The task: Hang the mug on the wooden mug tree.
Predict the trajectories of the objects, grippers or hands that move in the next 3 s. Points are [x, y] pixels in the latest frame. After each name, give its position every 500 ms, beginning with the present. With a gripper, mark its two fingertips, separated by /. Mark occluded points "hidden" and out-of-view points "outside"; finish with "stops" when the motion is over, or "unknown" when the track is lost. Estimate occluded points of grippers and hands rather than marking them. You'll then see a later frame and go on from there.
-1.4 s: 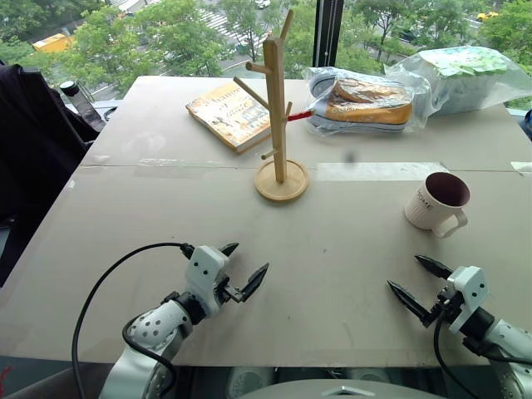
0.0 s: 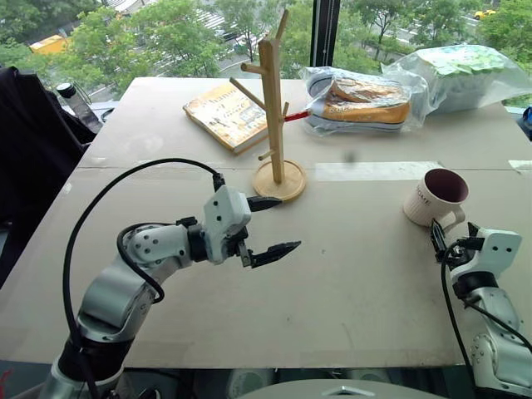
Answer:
pale pink mug: [436, 201] [427, 212] [362, 181] [317, 148] [292, 140] [284, 148] [289, 151]
left gripper: [283, 200]/[301, 242] [282, 199]/[302, 239] [264, 195]/[291, 223] [237, 189]/[272, 208] [219, 185]/[259, 201] [225, 192]/[264, 209] [232, 227]/[266, 246]
right gripper: [433, 219]/[468, 223] [443, 225]/[454, 223] [380, 172]/[384, 166] [334, 128]/[336, 121] [304, 115]/[306, 105] [313, 129]/[324, 103] [352, 211]/[372, 182]

